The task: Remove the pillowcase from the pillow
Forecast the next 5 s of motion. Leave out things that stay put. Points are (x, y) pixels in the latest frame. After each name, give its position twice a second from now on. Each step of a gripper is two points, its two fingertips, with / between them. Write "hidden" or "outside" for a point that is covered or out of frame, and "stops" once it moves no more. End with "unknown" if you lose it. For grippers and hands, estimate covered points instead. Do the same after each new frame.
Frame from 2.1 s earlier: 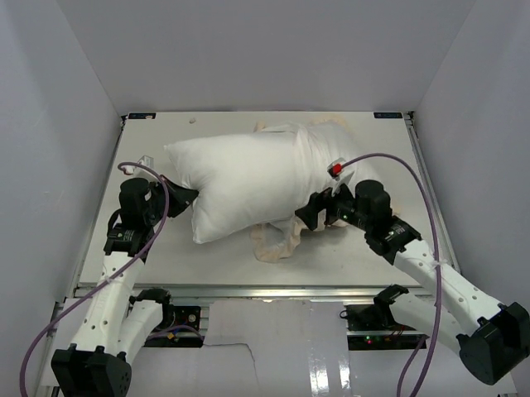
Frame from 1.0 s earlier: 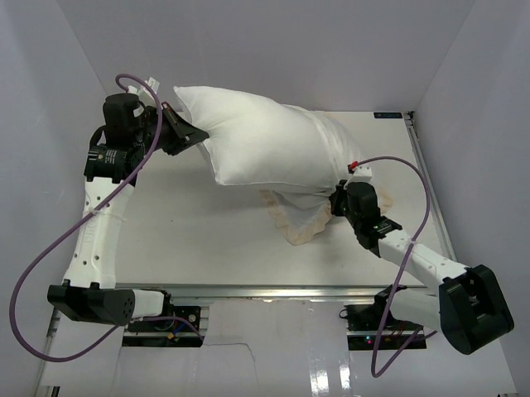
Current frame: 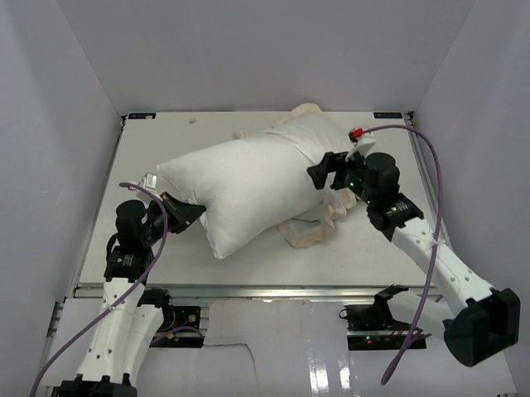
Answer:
white pillow: (253, 182) (251, 187) (248, 176) (242, 176) (250, 180) (249, 183) (247, 184) (252, 183) (255, 178) (260, 163) (265, 140)
ruffled pillowcase: (320, 170) (317, 178) (321, 182) (324, 187) (333, 187) (331, 189) (329, 191) (325, 187) (323, 185) (321, 182) (320, 173)
robot's left gripper: (204, 207)/(204, 207) (207, 213)/(207, 213) (197, 192)/(197, 192) (180, 192)/(180, 192) (184, 191)/(184, 191) (183, 193)/(183, 193) (184, 195)/(184, 195) (186, 192)/(186, 192) (190, 185)/(190, 185) (191, 157)/(191, 157) (203, 119)/(203, 119)
robot's right gripper: (308, 169)/(331, 164) (271, 142)/(291, 130) (292, 123)/(292, 123) (296, 129)/(301, 128) (325, 114)/(351, 109) (328, 124)/(354, 119) (307, 151)/(326, 147) (316, 188)/(336, 179) (307, 216)/(326, 209) (318, 208)/(319, 208) (322, 198)/(322, 198)

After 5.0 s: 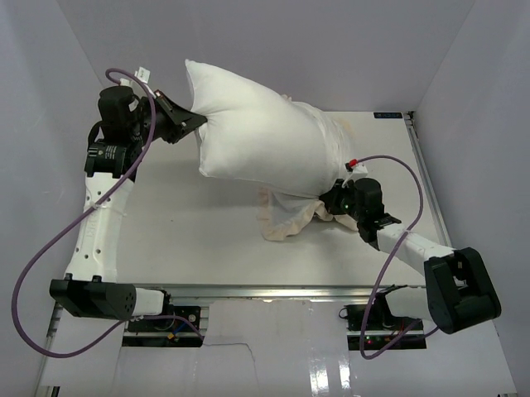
white pillow: (265, 139) (264, 139) (264, 147) (259, 140) (261, 152) (268, 176) (274, 184) (271, 187) (268, 201) (264, 210) (258, 218)
ruffled pillowcase: (320, 173) (322, 171) (326, 172) (325, 175) (329, 171) (333, 159) (339, 153) (339, 153) (327, 156) (319, 155) (320, 160)
robot's left gripper: (203, 117)/(203, 117) (195, 119)/(195, 119) (186, 141)/(186, 141) (178, 121)/(178, 121) (180, 157)/(180, 157) (151, 166)/(175, 152) (251, 170)/(277, 175) (272, 181)/(272, 181) (265, 179)/(265, 179) (267, 189)/(267, 189) (258, 188)/(258, 188)
robot's right gripper: (322, 197)/(322, 197) (340, 187)/(340, 187) (346, 182)/(346, 182) (351, 181)/(351, 181) (357, 181)/(357, 181) (366, 190)/(366, 190) (355, 192)/(355, 192) (357, 190)/(357, 190) (356, 174)/(356, 174) (354, 164)/(355, 165) (350, 170)/(360, 177)

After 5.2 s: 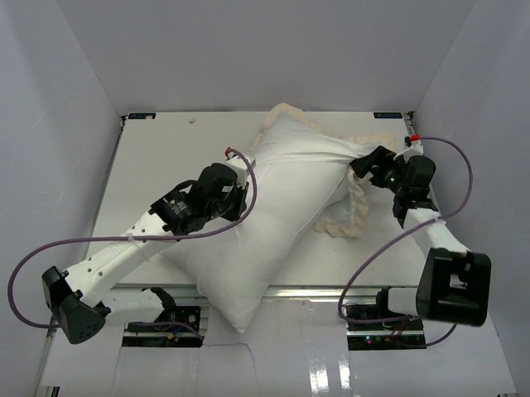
white pillow: (255, 222) (251, 224) (253, 225) (251, 227) (243, 215) (236, 196) (225, 186) (200, 193) (191, 186) (195, 169) (197, 170)
ruffled pillowcase: (321, 162) (319, 168) (319, 174) (322, 184) (327, 192) (331, 192) (338, 188) (340, 187) (333, 192) (329, 194) (329, 196)
robot's left gripper: (245, 205)/(245, 205) (238, 208)/(238, 208) (239, 209)/(239, 209) (239, 210)/(239, 210) (233, 201)/(233, 201) (218, 179)/(218, 179) (216, 171)/(216, 171) (179, 168)/(179, 168) (183, 164)/(183, 164) (174, 152)/(174, 152) (177, 154)/(177, 154)
robot's right gripper: (351, 162)/(369, 169) (342, 158)/(365, 160) (282, 135)/(302, 122) (257, 161)/(274, 146) (282, 139)/(282, 139) (324, 132)/(324, 132) (356, 133)/(356, 133) (391, 135)/(391, 135) (360, 139)/(360, 139) (350, 139)/(351, 139) (321, 139)/(345, 139)

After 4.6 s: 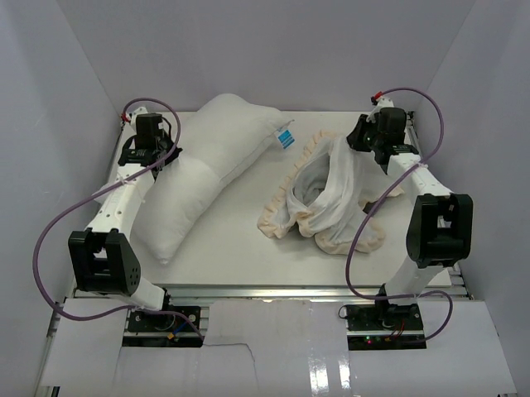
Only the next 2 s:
robot's left gripper: (174, 151)/(174, 151) (178, 154)/(178, 154) (184, 152)/(202, 137) (235, 172)/(258, 173) (259, 190)/(279, 202)
robot's right gripper: (346, 138)/(349, 138) (319, 140)/(343, 140) (291, 174)/(314, 168) (299, 173)/(325, 168) (309, 192)/(334, 184)

